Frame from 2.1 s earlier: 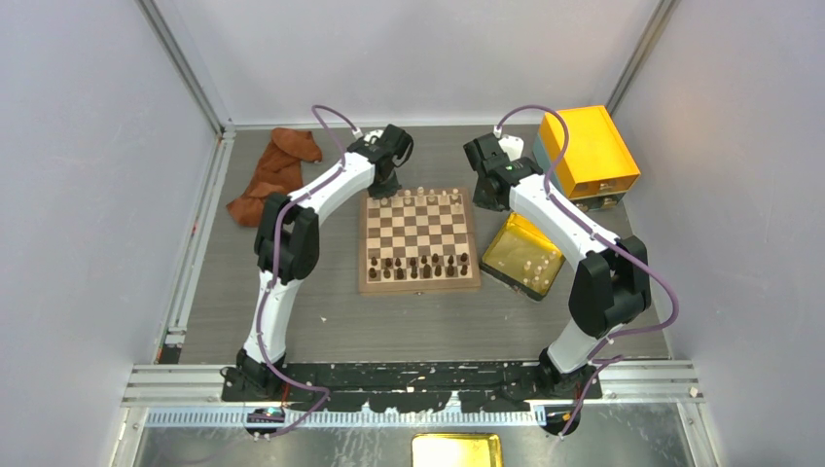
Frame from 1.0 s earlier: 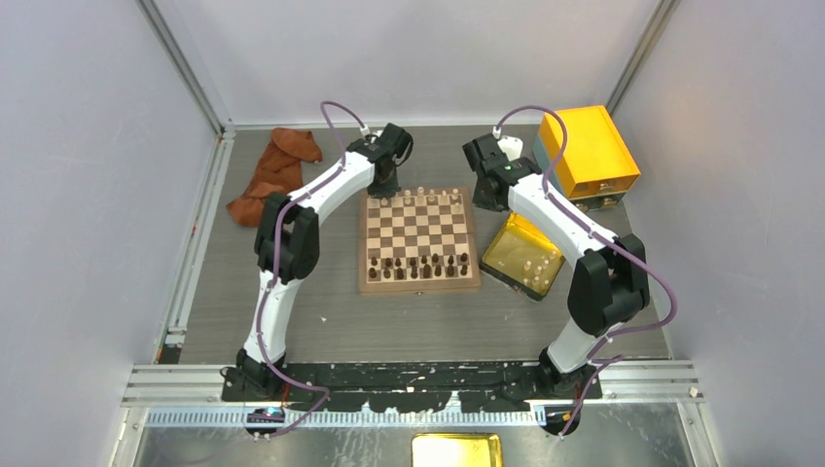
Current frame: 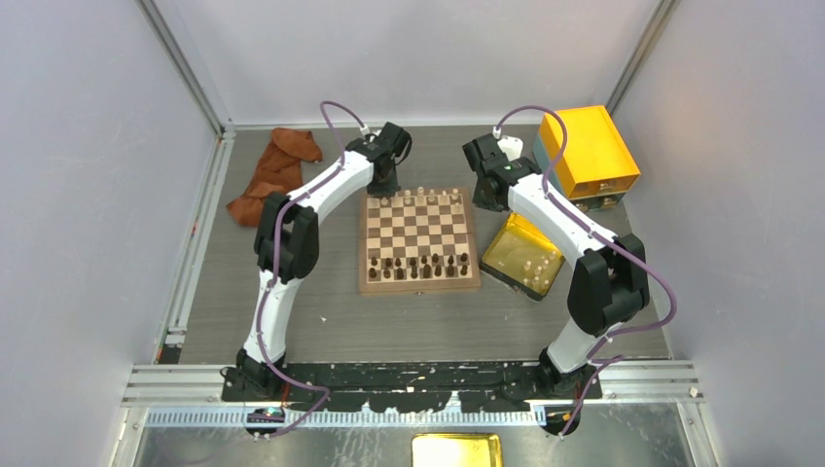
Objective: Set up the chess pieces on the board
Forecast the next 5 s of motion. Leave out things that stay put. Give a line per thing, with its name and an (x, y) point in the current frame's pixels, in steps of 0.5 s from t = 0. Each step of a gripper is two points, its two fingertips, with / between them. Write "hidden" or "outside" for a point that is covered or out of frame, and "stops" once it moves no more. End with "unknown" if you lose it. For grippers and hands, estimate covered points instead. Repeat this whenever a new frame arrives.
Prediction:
robot's left gripper: (383, 198)/(386, 197) (384, 198)/(387, 197) (381, 201)/(389, 200) (379, 201)/(391, 200) (380, 200)/(387, 200) (381, 196)/(388, 195) (381, 196)/(388, 195) (380, 195)/(387, 195) (381, 195)/(388, 194) (381, 192)/(389, 192) (374, 173)/(384, 172)

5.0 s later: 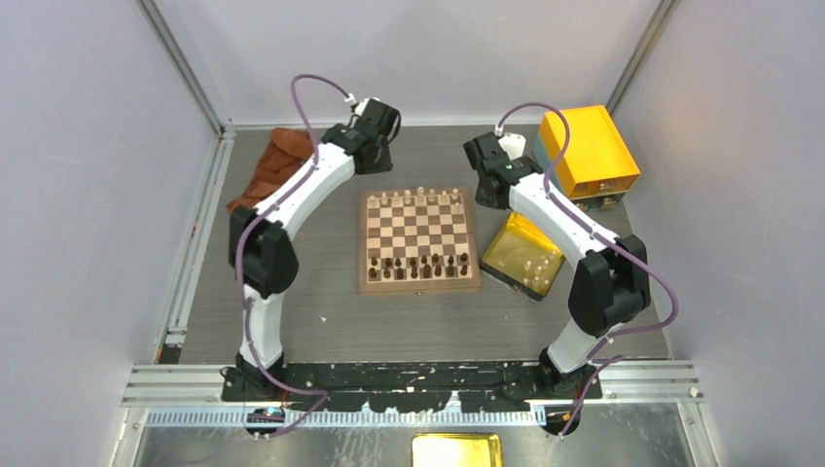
light wooden pawn: (527, 266) (527, 266) (527, 266) (527, 266) (527, 266) (527, 266) (527, 266) (527, 266) (521, 250) (507, 217) (478, 200)
robot's left gripper: (371, 169)/(382, 167) (330, 161)/(366, 154) (313, 178)/(355, 170) (307, 185)/(349, 178) (305, 183)/(346, 175) (304, 183)/(346, 176) (304, 184)/(346, 176) (305, 184)/(346, 177) (306, 184)/(347, 176) (306, 186)/(348, 179) (306, 191)/(347, 186)
robot's right gripper: (491, 201)/(496, 202) (507, 214)/(521, 218) (525, 244)/(537, 251) (528, 254)/(538, 260) (527, 258)/(536, 263) (527, 259)/(534, 264) (527, 261)/(533, 265) (529, 262)/(532, 265) (532, 253)/(535, 255) (528, 220)/(531, 222) (480, 194)/(484, 194)

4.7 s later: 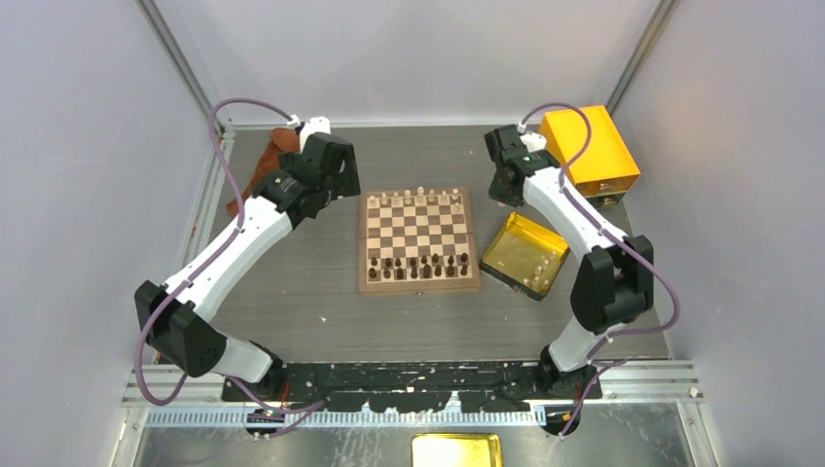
light wooden pawn: (501, 204) (467, 200) (448, 206) stops
robot's right gripper: (502, 200)/(506, 201) (464, 197)/(468, 198) (450, 204)/(454, 204) (447, 210)/(450, 210) (445, 207)/(448, 207) (443, 204)/(447, 204) (444, 205)/(447, 206) (443, 207)/(451, 208) (442, 209)/(452, 209) (443, 208)/(453, 208) (442, 200)/(453, 200)

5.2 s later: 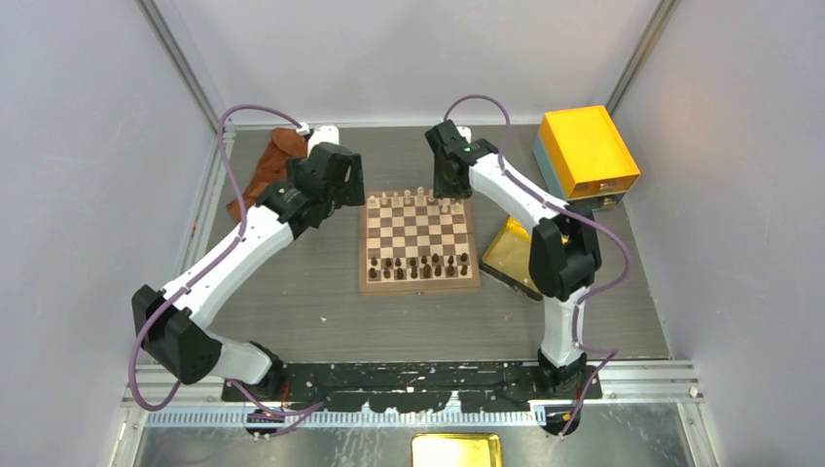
light wooden pawn: hidden (545, 262) (545, 262) (545, 262) (545, 262) (545, 262) hidden hidden hidden hidden (504, 203)
robot's left gripper: (312, 192)/(354, 189) (316, 192)/(358, 190) (324, 191)/(361, 190) stops
robot's right gripper: (444, 196)/(456, 196) (480, 201)/(507, 206) (513, 221)/(541, 232) (538, 245)/(553, 255) (542, 251)/(553, 261) (543, 252)/(552, 261) (542, 256)/(551, 265) (543, 260)/(550, 266) (546, 262)/(549, 265) (547, 258)/(550, 260) (521, 209)/(524, 211)

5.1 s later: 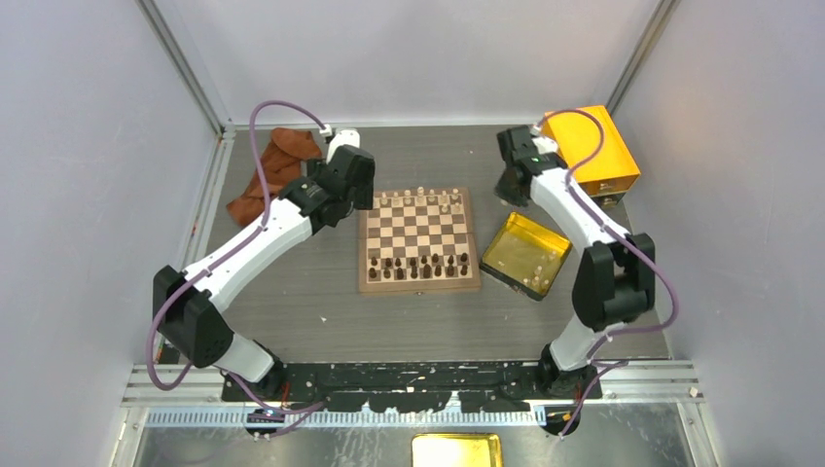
light wooden pawn: (504, 203) (453, 196) (439, 205) (434, 209) stops
robot's right gripper: (506, 198)/(509, 200) (449, 192)/(453, 193) (436, 203)/(439, 203) (434, 210)/(437, 210) (431, 209)/(434, 209) (430, 208)/(433, 208) (432, 206)/(435, 206) stops

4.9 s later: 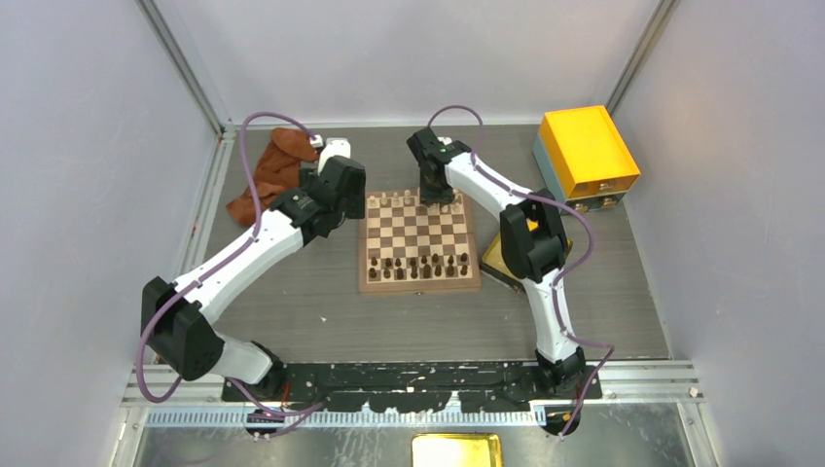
light wooden pawn: hidden hidden (538, 270) (538, 270) (538, 270) (538, 270) (538, 270) (538, 270) (521, 255) (490, 227) (459, 200)
robot's right gripper: (430, 205)/(439, 204) (434, 195)/(444, 195) (483, 188)/(502, 192) (538, 246)/(548, 253) (536, 267)/(544, 275) (537, 263)/(544, 271) (537, 264)/(543, 270) (539, 266)/(542, 270) (540, 266)/(543, 268) (538, 231)/(541, 234) (473, 185)/(476, 186)

